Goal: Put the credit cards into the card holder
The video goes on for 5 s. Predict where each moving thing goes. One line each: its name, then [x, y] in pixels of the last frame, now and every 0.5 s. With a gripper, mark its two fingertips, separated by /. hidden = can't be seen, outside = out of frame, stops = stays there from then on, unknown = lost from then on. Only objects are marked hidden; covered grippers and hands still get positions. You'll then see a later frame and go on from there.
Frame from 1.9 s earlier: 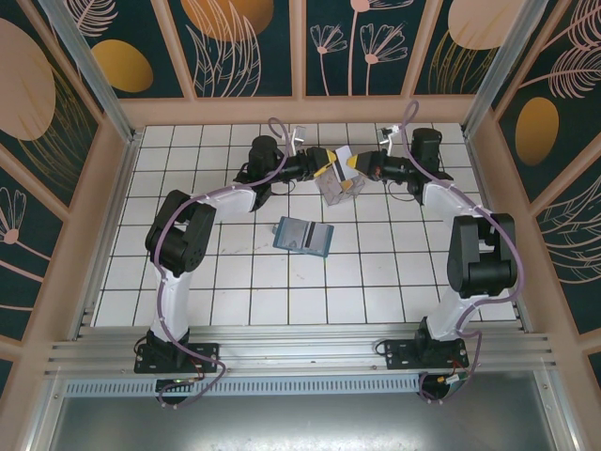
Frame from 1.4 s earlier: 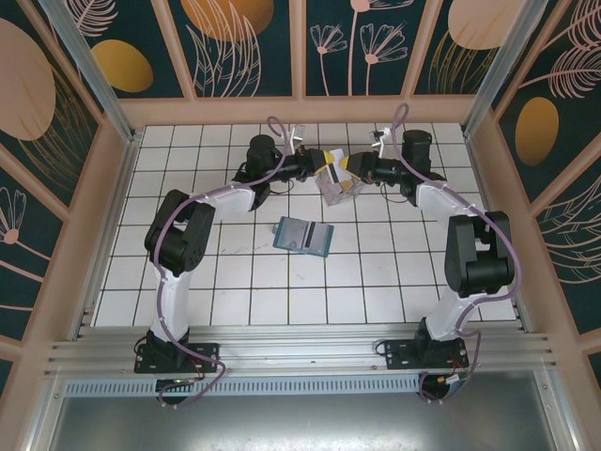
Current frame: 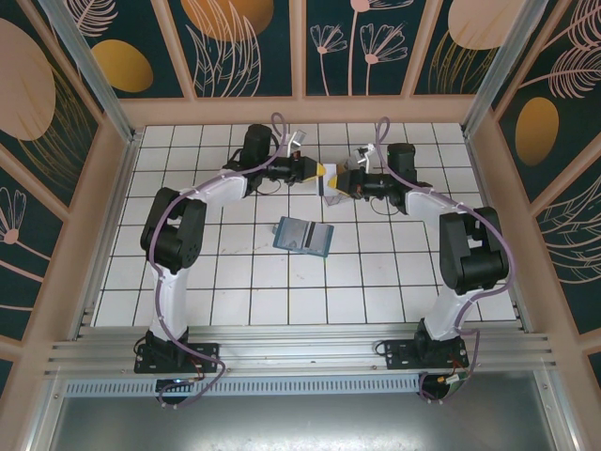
white credit card with black stripe: [328, 179] [324, 195] [321, 210] [317, 220] [319, 230] [320, 236] [322, 234] [321, 238] [318, 240] [319, 238] [322, 234]
robot's left gripper: [323, 171]/[323, 171] [296, 184]/[303, 181] [261, 214]/[275, 212] [268, 229]/[279, 228] [274, 237]/[275, 237] [273, 244]/[274, 244] stops
robot's right gripper: [329, 184]/[330, 184] [331, 204]/[331, 205] [323, 218]/[323, 218] [318, 222]/[318, 222] [318, 233]/[318, 233] [319, 239]/[319, 239] [325, 235]/[325, 235] [321, 241]/[321, 241] [319, 243]/[319, 243] [319, 242]/[319, 242] [326, 238]/[326, 238]

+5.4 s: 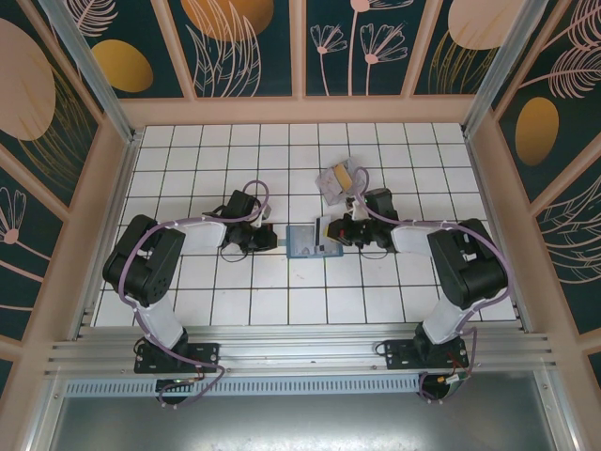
white credit card with black stripe: [324, 231] [324, 234] [325, 235] [322, 238] [318, 240] [313, 239] [309, 238] stops
robot's right gripper: [325, 233]/[325, 233] [324, 238]/[324, 238] [325, 236]/[325, 236] [321, 241]/[321, 241] [320, 245]/[320, 245] [319, 240]/[319, 240] [311, 241]/[311, 241] [307, 241]/[308, 241] [309, 240]/[317, 241] [327, 227]/[336, 229] [337, 232]/[346, 236]

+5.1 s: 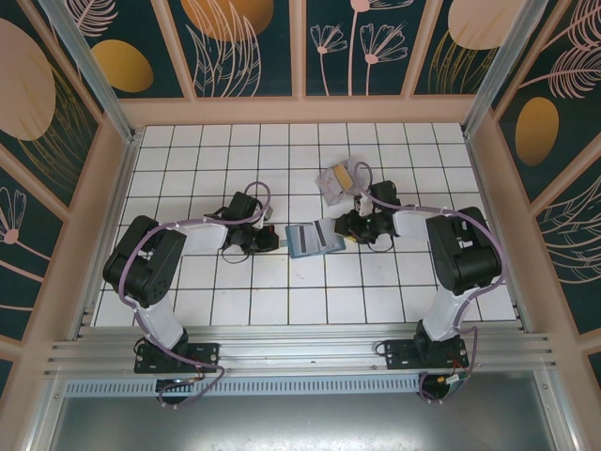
teal card holder: [315, 239] [311, 236] [313, 235] [313, 235] [313, 237] [311, 239] [310, 241] [310, 241] [309, 240] [304, 239] [299, 238]
robot's right gripper: [334, 231]/[343, 235] [330, 225]/[337, 229] [327, 223]/[334, 227] [328, 191]/[338, 193] [307, 205]/[316, 205] [310, 221]/[320, 221] [309, 236]/[319, 235] [339, 231]/[349, 234] [328, 241]/[336, 245] [318, 235]/[326, 238] [303, 224]/[312, 226]

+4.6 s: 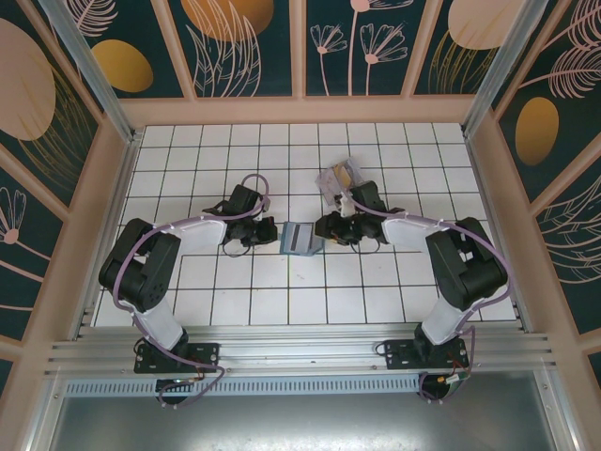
teal card holder: [303, 239] [298, 238] [296, 238] [295, 237] [295, 236] [294, 235] [288, 233] stops
robot's left gripper: [275, 236]/[276, 236] [275, 236]/[276, 236] [275, 236]/[276, 236] [275, 236]/[276, 235] [266, 215]/[279, 213] [290, 187]/[297, 187] [283, 229]/[288, 229] [271, 246]/[275, 246] [280, 233]/[285, 233] [260, 207]/[267, 206] [272, 232]/[280, 232]
robot's right gripper: [314, 232]/[322, 236] [302, 227]/[311, 230] [288, 232]/[296, 234] [287, 228]/[296, 230] [317, 236]/[325, 240] [303, 256]/[311, 259] [301, 246]/[309, 249] [285, 212]/[292, 215] [288, 205]/[296, 207] [303, 219]/[312, 220] [307, 237]/[316, 239]

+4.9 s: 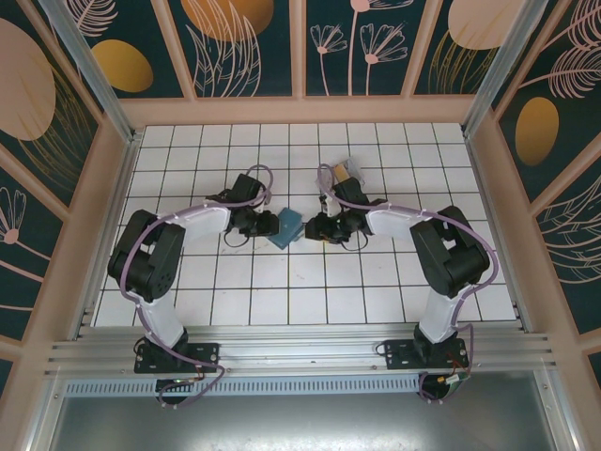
teal card holder: [285, 228] [295, 234] stops
robot's left gripper: [268, 230]/[276, 230] [290, 245]/[298, 244] [268, 222]/[275, 221] [269, 232]/[275, 231] [271, 230]/[278, 229] [272, 230]/[279, 229] stops
robot's right gripper: [306, 235]/[315, 237] [319, 228]/[329, 231] [310, 203]/[319, 203] [311, 214]/[319, 214] [310, 215]/[316, 215] [311, 216]/[315, 216] [311, 217]/[313, 217] [299, 222]/[299, 222] [293, 229]/[294, 229] stops

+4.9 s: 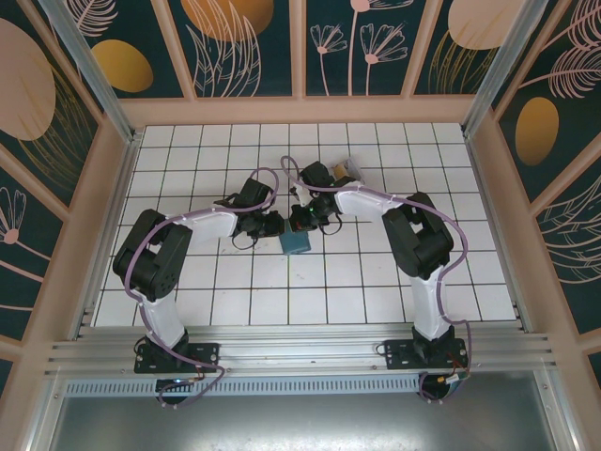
teal card holder: [294, 237] [294, 237] [294, 237] [294, 237] [294, 237] [294, 237] [300, 238] [319, 242] stops
robot's left gripper: [276, 229]/[281, 228] [277, 229]/[281, 228] [277, 229]/[281, 228] [277, 229]/[281, 229] [278, 229]/[281, 229] [278, 229]/[280, 229] [272, 216]/[284, 214] [246, 197]/[262, 193] [199, 196]/[228, 182] [148, 206]/[177, 184] [138, 226]/[170, 209]
robot's right gripper: [293, 229]/[293, 229] [293, 230]/[293, 229] [293, 231]/[293, 231] [293, 233]/[293, 233] [292, 234]/[293, 234] [294, 235]/[294, 235] [298, 234]/[298, 234] [319, 238]/[322, 237] [341, 184]/[356, 184] [414, 168]/[445, 179] [427, 206]/[459, 219]

